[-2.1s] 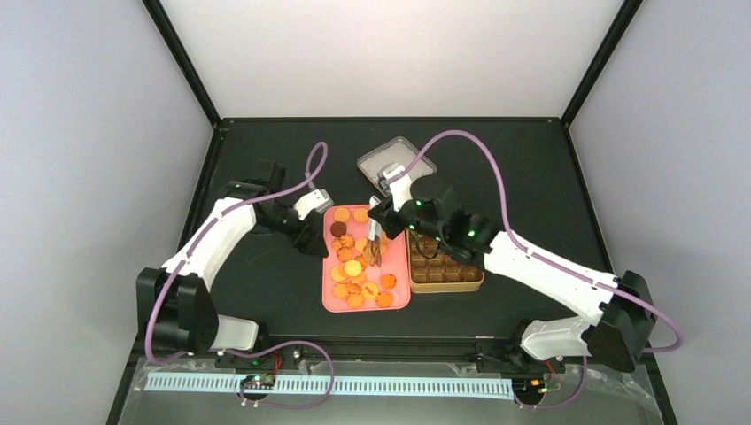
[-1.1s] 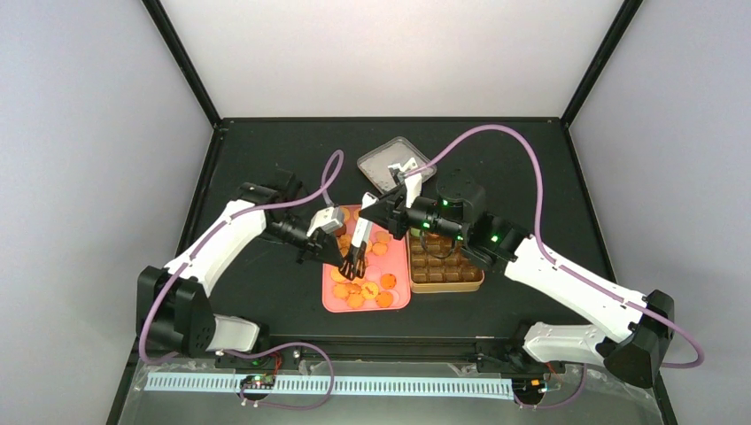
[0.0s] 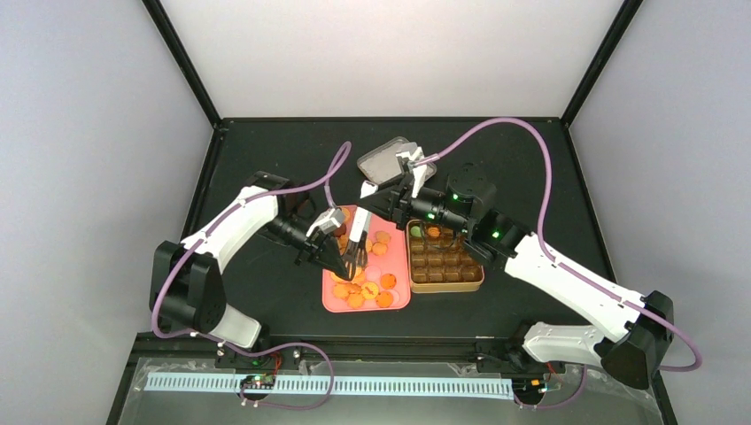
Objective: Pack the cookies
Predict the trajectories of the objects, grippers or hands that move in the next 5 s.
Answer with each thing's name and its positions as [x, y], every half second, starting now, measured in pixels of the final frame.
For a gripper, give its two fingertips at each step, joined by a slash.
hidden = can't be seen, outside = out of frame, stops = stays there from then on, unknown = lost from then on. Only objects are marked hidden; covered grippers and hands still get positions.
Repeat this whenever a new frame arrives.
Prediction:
metal tongs: [359, 231] [361, 226] [363, 221] [365, 216] stops
left gripper: [347, 277]/[353, 268] [347, 272]/[352, 263] [346, 268]/[352, 259] [345, 263]/[351, 255] [348, 254]/[353, 246] [347, 251]/[352, 244] [346, 251]/[351, 244] [345, 253]/[351, 245] stops
right gripper: [361, 209]/[358, 201] [358, 214]/[354, 206] [354, 219]/[350, 212] [351, 224]/[346, 217] [351, 219]/[347, 211] [361, 219]/[357, 211] stops

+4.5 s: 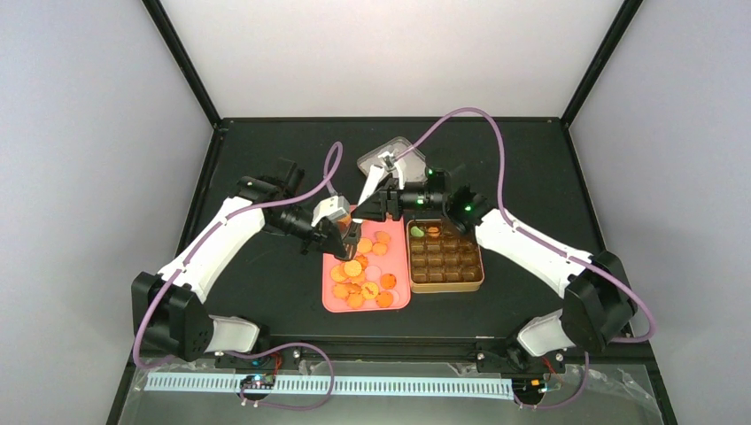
metal tongs: [361, 214] [363, 214] [362, 219] [356, 232] [345, 244] [321, 235] [306, 228] [303, 227] [301, 227] [321, 212] [343, 198]
left gripper: [343, 257]/[349, 249] [343, 256]/[349, 246] [328, 250]/[336, 240] [292, 235]/[300, 228] [282, 240]/[290, 233] [284, 243]/[293, 236] [284, 242]/[293, 235] [281, 242]/[291, 234] [280, 242]/[290, 233] [292, 234]/[303, 225] [306, 226]/[317, 213]
right gripper: [356, 220]/[352, 211] [358, 220]/[355, 211] [358, 227]/[355, 218] [356, 244]/[349, 235] [348, 253]/[340, 243] [352, 248]/[343, 238] [358, 244]/[348, 234] [364, 245]/[354, 234] [369, 246]/[360, 235] [364, 239]/[354, 228] [353, 224]/[343, 214]

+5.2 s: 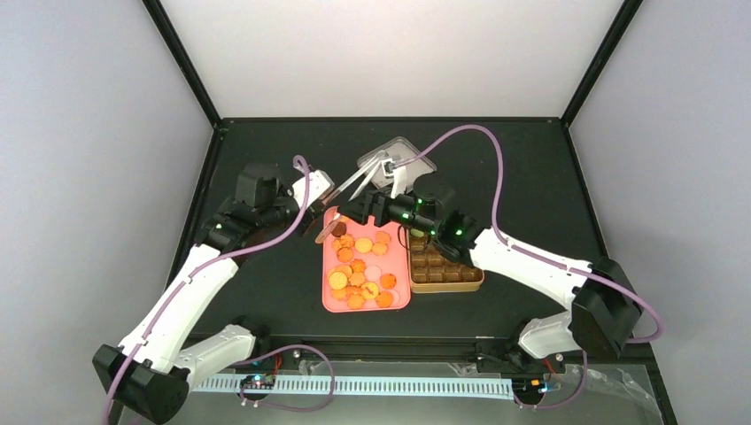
left gripper: [309, 223]/[320, 209] [308, 225]/[320, 208] [317, 224]/[330, 210] [326, 228]/[338, 216] [319, 232]/[332, 218] [309, 232]/[323, 217] [307, 234]/[321, 218] stops
right gripper: [347, 217]/[338, 208] [357, 214]/[350, 203] [350, 212]/[342, 203] [351, 212]/[342, 202] [345, 215]/[339, 202] [332, 210]/[327, 199] [335, 212]/[330, 200] [338, 215]/[334, 202] [346, 219]/[342, 206] [361, 228]/[355, 215] [364, 230]/[357, 216]

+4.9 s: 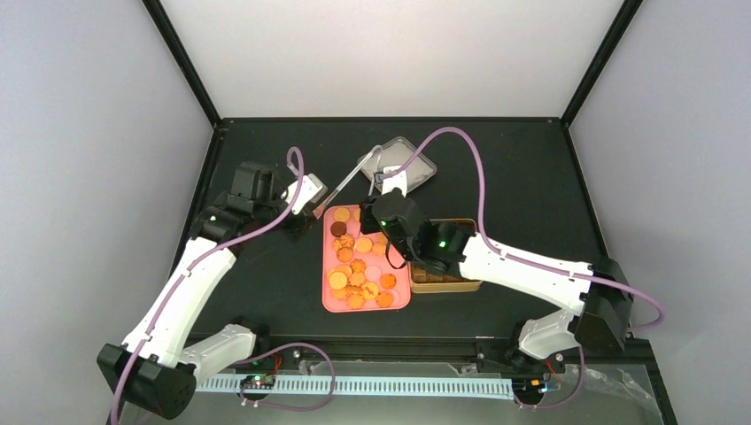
metal tongs: [354, 195] [357, 197] [369, 200] [369, 204] [369, 208] [368, 212] [376, 223] [383, 235] [387, 241] [386, 247] [393, 250]
left gripper: [302, 231]/[316, 216] [311, 230]/[325, 218] [332, 228]/[337, 220] [335, 233]/[339, 224] [337, 238]/[342, 229] [340, 243]/[345, 233] [320, 239]/[327, 231] [300, 235]/[308, 228] [290, 237]/[298, 230] stops
right gripper: [367, 230]/[360, 216] [346, 230]/[335, 217] [374, 214]/[391, 193] [373, 215]/[383, 198] [371, 216]/[373, 203] [370, 217]/[364, 209] [377, 228]/[369, 220] [385, 239]/[375, 231] [389, 247]/[379, 238] [387, 260]/[376, 252] [397, 264]/[387, 257]

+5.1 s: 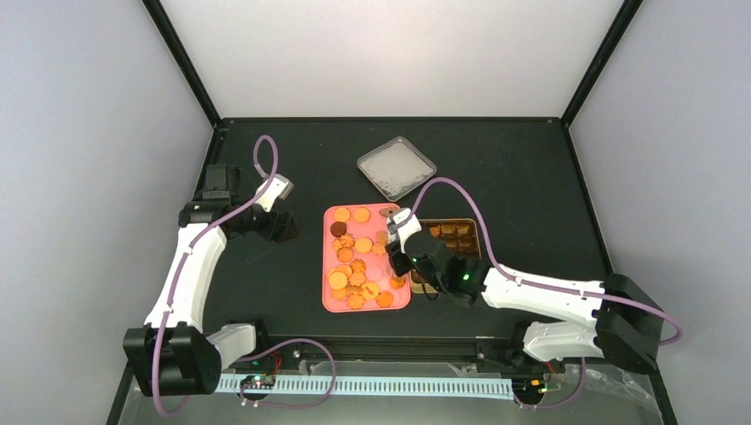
metal tongs: [395, 251] [395, 253] [392, 254] [401, 228] [426, 211] [446, 209] [452, 211] [452, 209] [434, 213] [375, 238] [362, 252]
round orange cookie: [397, 281] [398, 280] [397, 277] [402, 249] [426, 231] [445, 225] [450, 227] [447, 231] stops
right gripper: [400, 265]/[390, 258] [398, 266]/[387, 257] [396, 270]/[384, 262] [406, 245]/[395, 238] [430, 222]/[417, 217] [449, 211]/[434, 209] [454, 211]/[439, 210] [456, 212]/[440, 210] [442, 218]/[423, 212] [380, 246]/[367, 237] [368, 260]/[355, 252]

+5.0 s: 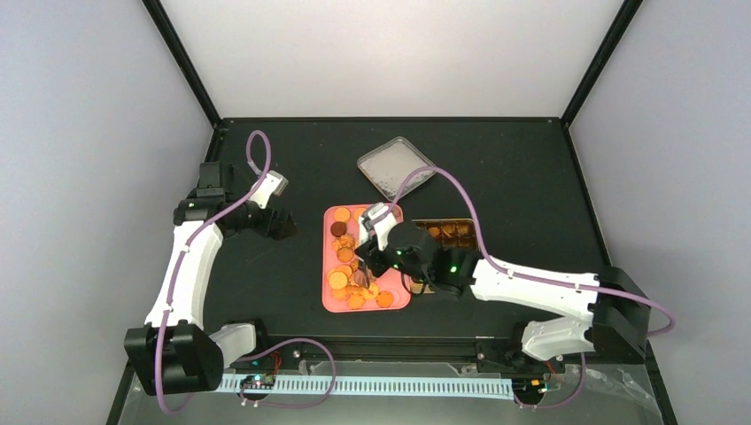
metal tongs: [363, 251] [354, 258] [353, 258] [352, 257] [364, 241] [447, 202] [471, 201] stops
scalloped orange cookie: [354, 289] [354, 289] [355, 287] [355, 285] [366, 267] [437, 220] [463, 224] stops
right gripper: [368, 259]/[356, 251] [358, 265]/[346, 257] [356, 265]/[344, 257] [355, 264]/[342, 256] [369, 248]/[356, 239] [452, 207]/[435, 204] [474, 205]/[457, 203] stops

